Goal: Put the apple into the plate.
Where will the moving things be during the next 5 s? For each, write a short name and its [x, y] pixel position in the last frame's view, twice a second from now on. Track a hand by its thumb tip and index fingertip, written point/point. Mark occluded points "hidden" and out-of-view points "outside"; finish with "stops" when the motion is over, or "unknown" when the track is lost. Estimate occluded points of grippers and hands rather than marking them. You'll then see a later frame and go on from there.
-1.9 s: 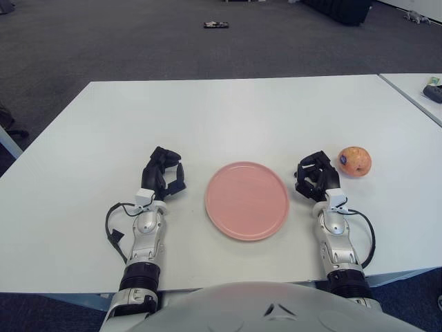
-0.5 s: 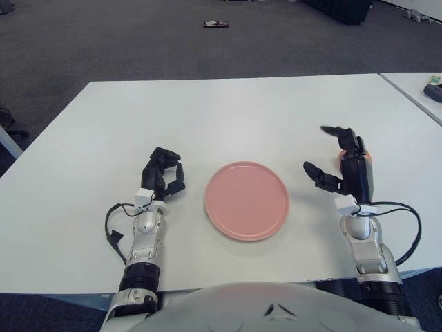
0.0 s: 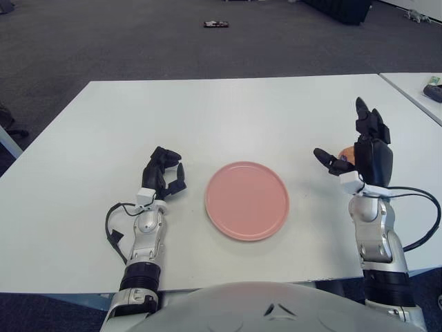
red apple: [355, 161] [355, 161] [355, 161] [355, 161] [356, 160] [356, 159] [357, 158] [359, 159] [362, 162] [363, 166] [365, 170]
right robot hand: [315, 149]/[358, 98] [330, 141]/[381, 84] [331, 139]/[379, 87] [325, 143]/[365, 99] [324, 144]/[359, 105] [325, 144]/[353, 111] [326, 144]/[348, 116] [330, 152]/[349, 127] [333, 161]/[348, 139] [336, 172]/[352, 149] [338, 177]/[357, 151]

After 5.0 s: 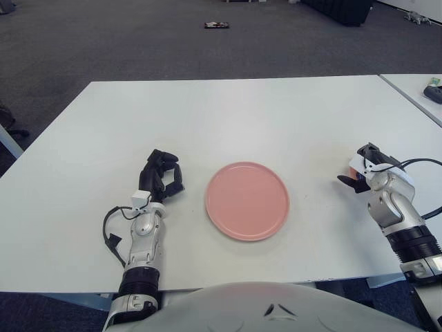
red apple: [365, 170] [366, 170] [369, 170] [366, 171] [357, 164] [346, 154] [335, 145] [298, 146] [272, 158] [264, 181] [265, 187]
right robot hand: [338, 177]/[357, 151] [340, 173]/[360, 153] [345, 171]/[362, 153] [344, 172]/[360, 152] [341, 165]/[354, 145] [339, 156]/[348, 135] [336, 147]/[342, 126] [299, 155]/[296, 122] [273, 176]/[260, 136] [267, 201]/[244, 165] [267, 210]/[242, 177]

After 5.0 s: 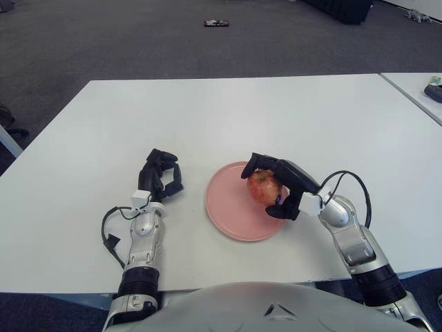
red apple: [265, 187] [270, 190] [272, 187] [273, 184] stops
right robot hand: [267, 210]/[242, 177] [266, 212]/[247, 177] [264, 210]/[249, 174] [263, 207]/[248, 169] [262, 203]/[248, 163] [268, 190]/[257, 152] [289, 174]/[280, 146] [309, 159]/[302, 139] [316, 151]/[311, 141] [307, 156]/[305, 151] [304, 161]/[305, 157]

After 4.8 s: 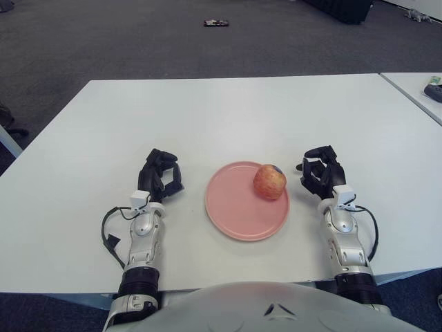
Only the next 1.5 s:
right robot hand: [305, 159]/[305, 155] [302, 164]/[304, 160] [299, 167]/[300, 163] [298, 168]/[300, 165]

